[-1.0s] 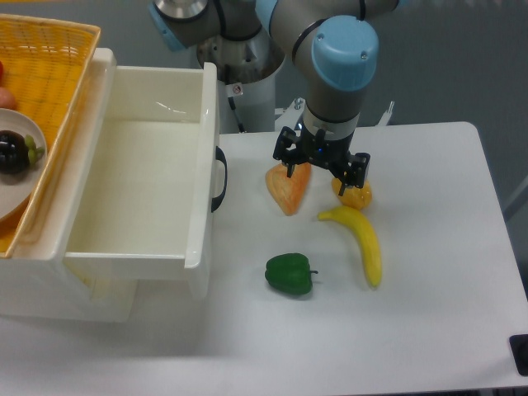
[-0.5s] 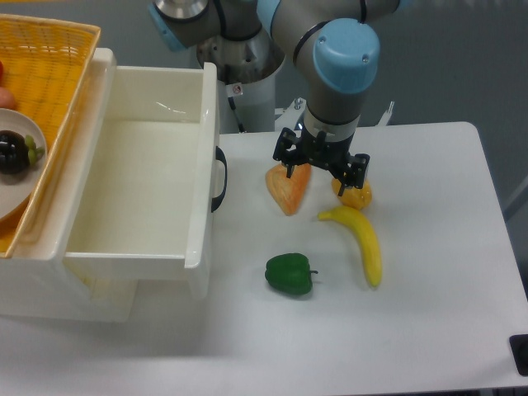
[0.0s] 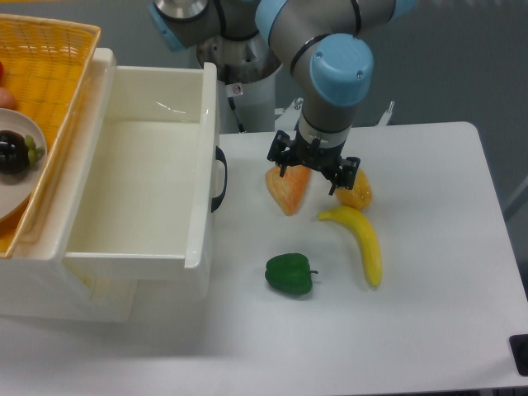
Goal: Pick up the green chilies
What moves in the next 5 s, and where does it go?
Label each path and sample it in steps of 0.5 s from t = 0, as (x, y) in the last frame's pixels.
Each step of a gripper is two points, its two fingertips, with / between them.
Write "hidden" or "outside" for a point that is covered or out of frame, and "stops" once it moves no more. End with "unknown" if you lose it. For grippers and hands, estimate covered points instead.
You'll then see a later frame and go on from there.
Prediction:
green pepper: (290, 274) (290, 274) (290, 274) (290, 274) (290, 274) (290, 274) (290, 274) (289, 273) (289, 271) (290, 268) (294, 263)
gripper: (325, 192)/(280, 176) (321, 199)/(276, 187) (324, 215)/(278, 209) (328, 230)/(285, 212) (324, 247)/(292, 216) (305, 282)/(279, 246) (292, 287)/(270, 250) (288, 289)/(268, 251) (288, 288)/(269, 251) (288, 285)/(269, 248) (287, 277)/(275, 255)

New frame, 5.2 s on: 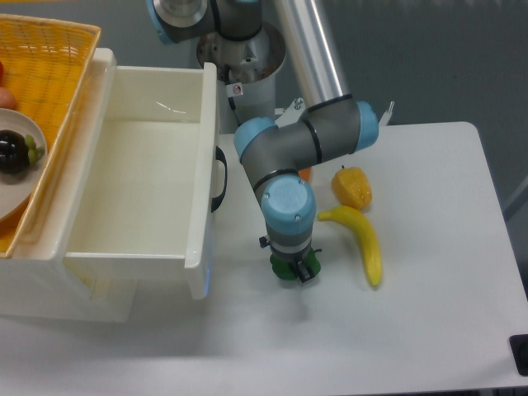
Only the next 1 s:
green pepper: (295, 262) (300, 236) (303, 212)
gripper: (289, 273)/(279, 256) (301, 251)/(288, 234) (305, 218)/(290, 203)

